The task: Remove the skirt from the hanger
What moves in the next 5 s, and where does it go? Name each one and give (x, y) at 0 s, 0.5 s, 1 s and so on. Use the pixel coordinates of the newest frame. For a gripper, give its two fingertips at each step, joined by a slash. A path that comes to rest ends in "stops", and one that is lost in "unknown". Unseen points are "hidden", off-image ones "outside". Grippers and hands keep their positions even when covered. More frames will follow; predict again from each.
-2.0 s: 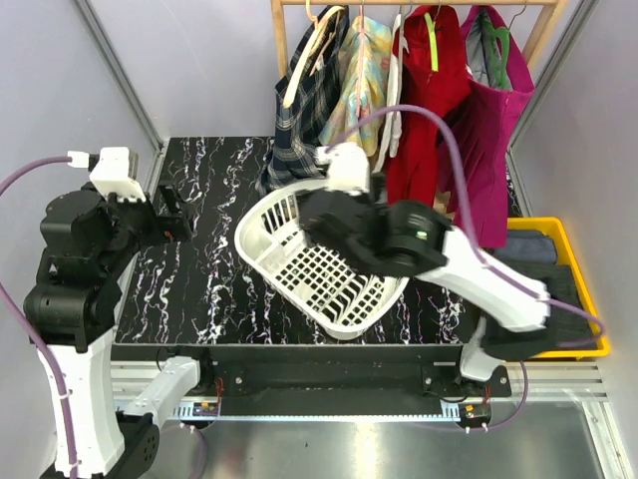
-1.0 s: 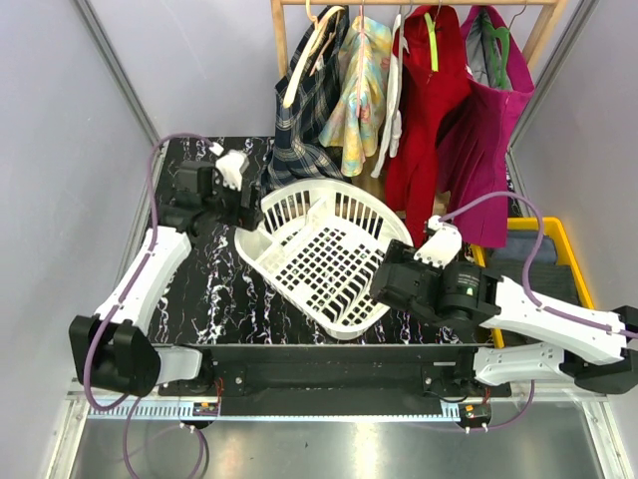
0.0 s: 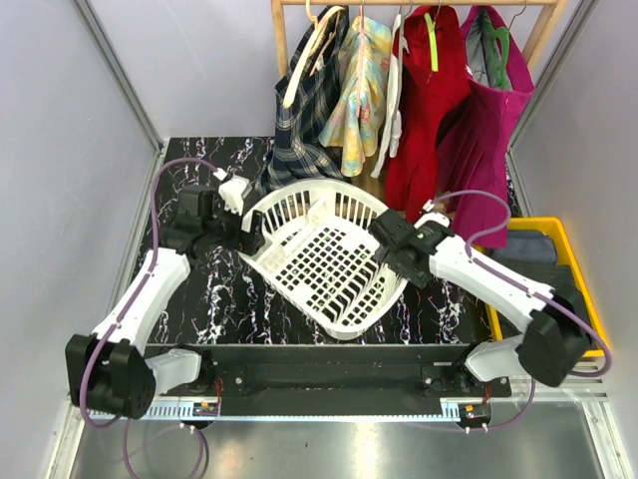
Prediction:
white plastic basket: (324, 257) (329, 257) (339, 260) (347, 258) (355, 256) (351, 254) (347, 252) (343, 250) (338, 246) (329, 251) (328, 255)
robot's left gripper: (235, 230)/(264, 242) (243, 243)/(271, 256) (247, 256)/(274, 271) (253, 265)/(279, 278) (267, 283)/(291, 295) (249, 233)/(278, 256) (252, 279)/(278, 298) (253, 286)/(279, 304) (247, 272)/(276, 289) (258, 210)/(287, 236) (260, 238)/(283, 263)
robot's right gripper: (388, 259)/(415, 276) (397, 245)/(422, 263) (403, 234)/(426, 250) (399, 222)/(423, 233) (401, 210)/(432, 223) (396, 210)/(429, 223) (389, 218)/(421, 228) (379, 209)/(412, 213) (379, 223)/(412, 224) (377, 227)/(410, 226) (388, 208)/(423, 211)

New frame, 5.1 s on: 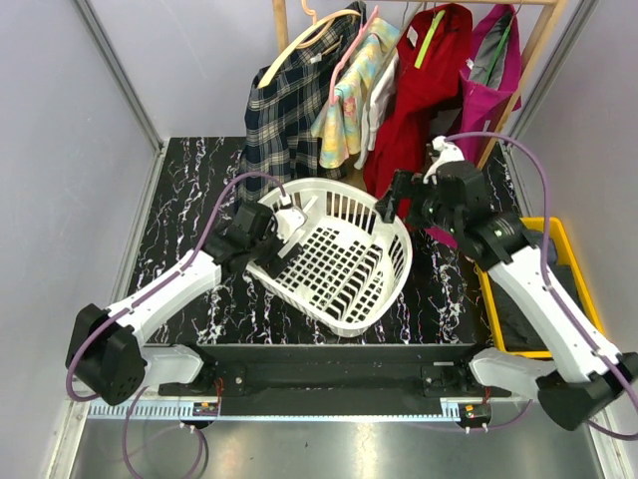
white plastic basket: (328, 255) (328, 255) (330, 257) (340, 259) stops
robot's left gripper: (260, 238)/(283, 263) (261, 237)/(285, 261) (254, 242)/(278, 267) (261, 248)/(284, 276) (269, 259)/(291, 286) (230, 134)/(271, 162) (237, 29)/(282, 50) (254, 20)/(297, 42) (268, 44)/(306, 64) (284, 63)/(313, 80) (296, 57)/(306, 63)
robot's right gripper: (377, 207)/(411, 210) (375, 254)/(375, 254) (410, 250)/(410, 250) (413, 240)/(413, 240) (409, 230)/(411, 230) (397, 214)/(433, 217) (388, 216)/(422, 213) (384, 221)/(416, 218) stops

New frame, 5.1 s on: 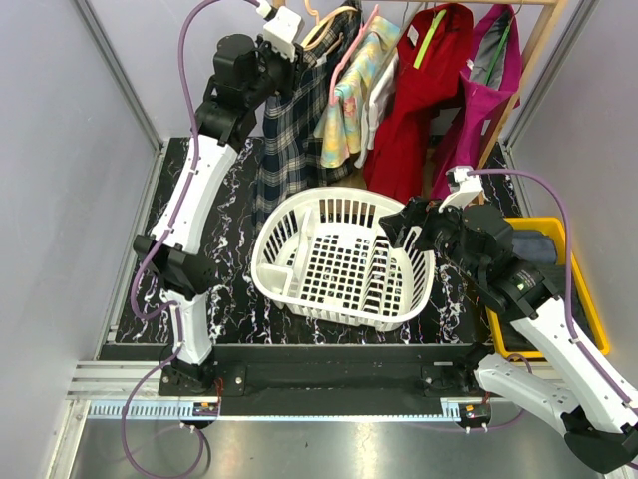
navy plaid skirt: (302, 119) (302, 119) (301, 113) (277, 126) (236, 179) (224, 241) (256, 259) (253, 267) (252, 267) (255, 264) (286, 242)
cream plastic hanger: (314, 42) (317, 41) (309, 31) (281, 39) (250, 94) (232, 166) (239, 182) (249, 188) (248, 188) (250, 185) (267, 166)
robot's left gripper: (297, 58)/(307, 64) (298, 57)/(303, 60) (289, 46)/(293, 48) (250, 53)/(255, 56) (199, 134)/(205, 139) (177, 195)/(183, 201) (176, 213)/(182, 220) (187, 212)/(192, 218) (191, 212)/(196, 218) (194, 210)/(199, 216) (235, 178)/(239, 183)
robot's right gripper: (382, 220)/(414, 216) (383, 219)/(414, 216) (382, 226)/(411, 224) (382, 227)/(411, 225) (373, 216)/(403, 211) (357, 183)/(386, 165) (361, 167)/(390, 147) (365, 144)/(387, 127) (343, 138)/(357, 133) (345, 132)/(345, 132) (323, 99)/(323, 99)

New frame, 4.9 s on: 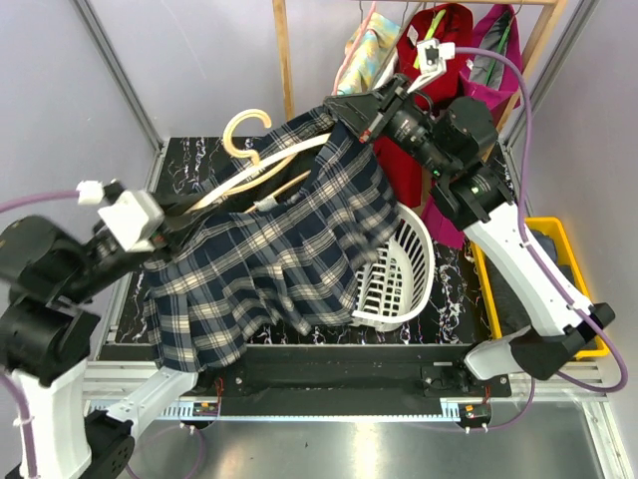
navy plaid skirt: (269, 242) (326, 240) (353, 186) (397, 180) (397, 167) (399, 156) (386, 161) (332, 197) (322, 245) (324, 251) (324, 251)
cream plastic hanger: (261, 170) (281, 158) (271, 121) (149, 76) (162, 77) (170, 82) (175, 84) (184, 90) (194, 95) (236, 140) (267, 109)
robot's left gripper: (217, 194)/(222, 200) (271, 152)/(275, 157) (224, 119)/(228, 124) (96, 87)/(101, 88) (130, 100)/(134, 101) (130, 107)/(134, 108) (139, 114)/(143, 115) (142, 121)/(146, 122) (151, 122)/(154, 123) (189, 152)/(191, 153) (227, 113)/(229, 115)
robot's right gripper: (327, 99)/(327, 99) (320, 101)/(320, 101) (386, 25)/(386, 25) outside outside outside outside (317, 103)/(317, 103) (356, 202)/(356, 202) (358, 250)/(391, 254) (369, 235)/(401, 241)

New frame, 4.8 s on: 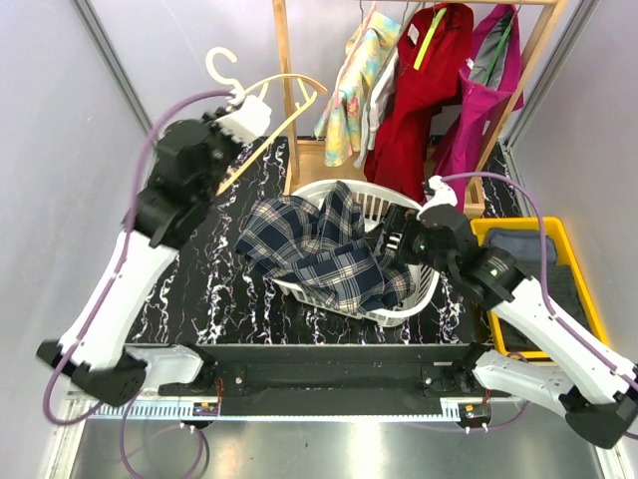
cream plastic hanger: (259, 122) (285, 79) (305, 50) (292, 49) (289, 58) (292, 61) stops
robot's left gripper: (217, 124)/(219, 126) (246, 90)/(247, 92) (280, 54)/(282, 56) (269, 36)/(270, 38) (270, 53)/(271, 55) (253, 65)/(270, 97) (217, 30)/(269, 61) (318, 33)/(362, 64) (326, 35)/(362, 62) (335, 43)/(368, 69) (345, 57)/(346, 58)
robot's right gripper: (367, 238)/(399, 243) (373, 241)/(404, 246) (372, 244)/(402, 248) (380, 245)/(408, 249) (379, 241)/(407, 246) (379, 241)/(408, 245) (376, 241)/(405, 245) (381, 245)/(409, 248) (384, 247)/(412, 251) stops

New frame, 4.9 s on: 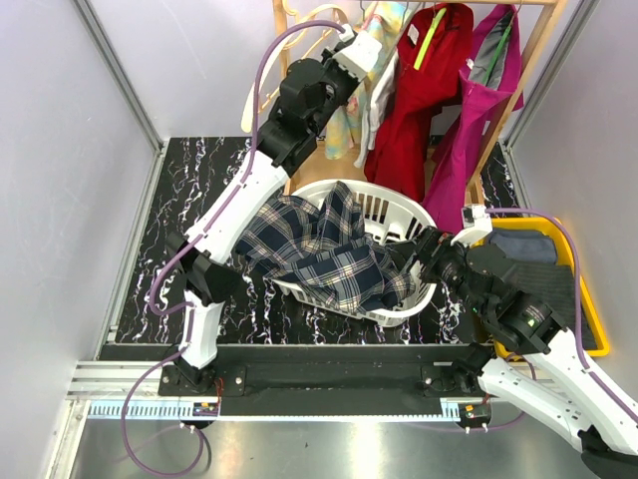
pastel floral skirt: (361, 80) (362, 80) (361, 80) (356, 79) (353, 75) (345, 81) (310, 117) (289, 147) (297, 166) (310, 179) (355, 167)
pink hanger: (360, 45) (362, 44) (362, 44) (358, 43) (352, 39) (337, 41) (299, 65) (270, 85) (281, 106) (299, 125) (307, 134)
robot's left gripper: (347, 57)/(351, 60) (342, 56)/(343, 56) (336, 60)/(350, 71) (340, 64)/(341, 65) (339, 61)/(340, 61) (330, 56)/(331, 56) (268, 106)/(268, 106) (225, 148)/(225, 149) (235, 156)/(235, 157) (243, 167)/(243, 168) (267, 171)/(267, 171)
robot's right gripper: (387, 246)/(414, 250) (387, 247)/(415, 251) (389, 247)/(416, 251) (392, 245)/(419, 250) (392, 245)/(419, 250) (390, 246)/(418, 250) (381, 234)/(409, 238) (344, 196)/(354, 197) (316, 178)/(322, 183) (312, 151)/(312, 151) (363, 111)/(363, 111)

